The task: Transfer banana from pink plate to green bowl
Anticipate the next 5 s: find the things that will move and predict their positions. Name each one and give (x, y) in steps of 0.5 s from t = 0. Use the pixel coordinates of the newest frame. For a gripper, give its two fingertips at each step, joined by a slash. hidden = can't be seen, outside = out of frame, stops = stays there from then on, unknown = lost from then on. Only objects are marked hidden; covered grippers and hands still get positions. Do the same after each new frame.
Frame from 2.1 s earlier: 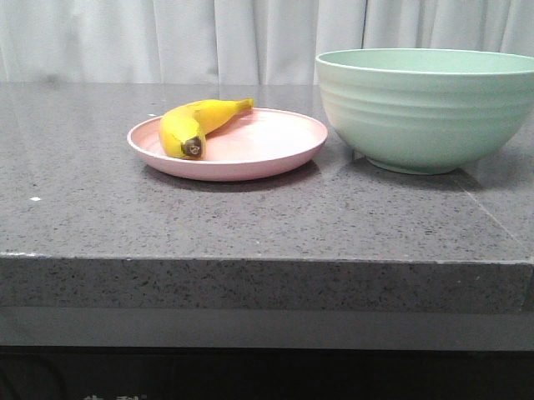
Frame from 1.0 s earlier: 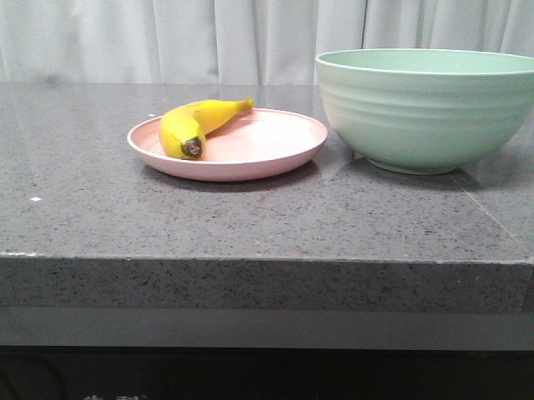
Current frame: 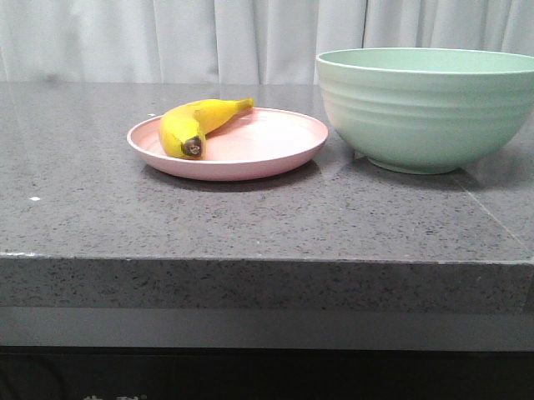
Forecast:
yellow banana: (201, 123) (201, 123) (201, 123) (201, 123) (207, 123) (222, 91) (240, 12) (282, 10) (296, 12) stops
robot's left gripper: outside outside outside/(57, 6) (140, 103)/(194, 90) (149, 146)/(201, 137) (164, 145)/(191, 141) (170, 31)/(194, 31) (195, 22)/(213, 27) (197, 20)/(215, 26) (197, 19)/(214, 26) (201, 10)/(221, 19)

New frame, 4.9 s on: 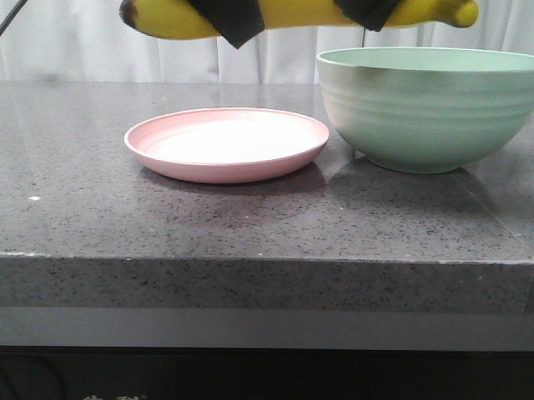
yellow banana: (297, 9) (285, 26) (343, 3) (438, 16) (455, 46) (463, 67) (471, 88) stops
robot's left gripper: (200, 13)/(218, 21) outside/(247, 6) outside outside outside outside outside outside outside outside outside
robot's right gripper: outside outside outside outside (514, 0)/outside outside outside outside outside outside outside

